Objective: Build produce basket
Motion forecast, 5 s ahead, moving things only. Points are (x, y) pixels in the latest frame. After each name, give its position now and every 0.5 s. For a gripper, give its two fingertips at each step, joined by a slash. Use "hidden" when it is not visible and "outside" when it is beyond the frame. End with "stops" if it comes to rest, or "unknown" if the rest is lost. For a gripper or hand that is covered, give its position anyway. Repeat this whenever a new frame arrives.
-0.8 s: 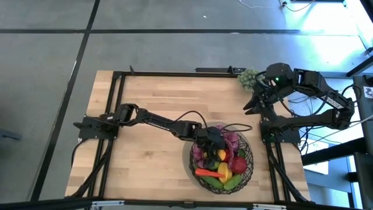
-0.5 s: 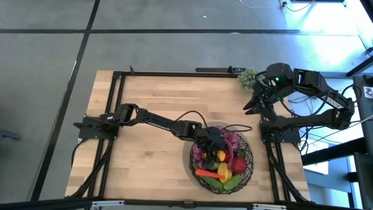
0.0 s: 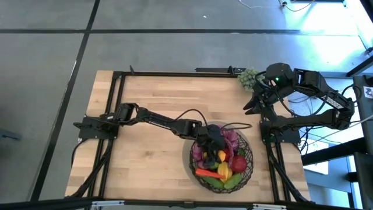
robot's left gripper: (223, 155)/(222, 163) (225, 150)/(224, 160) (224, 152)/(222, 163) (218, 143)/(216, 155) (199, 122)/(200, 136) (179, 109)/(180, 123) (157, 104)/(158, 118) (137, 101)/(138, 113) (131, 104)/(132, 115) (133, 117)/(132, 127) (128, 109)/(125, 120)
robot's right gripper: (245, 114)/(243, 110) (245, 114)/(243, 110) (245, 114)/(243, 110) (253, 124)/(249, 120) (265, 125)/(261, 120) (270, 125)/(267, 121) (269, 124)/(265, 120) (266, 121)/(266, 121) (267, 112)/(267, 112) (279, 101)/(279, 101) (280, 105)/(280, 105)

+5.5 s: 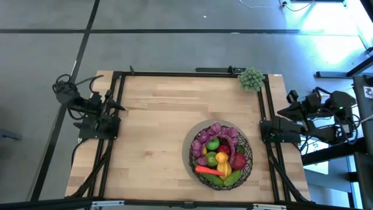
robot's left gripper: (126, 111)/(122, 121) (128, 113)/(124, 123) (135, 121)/(132, 131) (142, 128)/(139, 138) (143, 135)/(139, 144) stops
robot's right gripper: (277, 112)/(277, 112) (262, 116)/(262, 116) (245, 118)/(245, 118) (236, 122)/(236, 122) stops

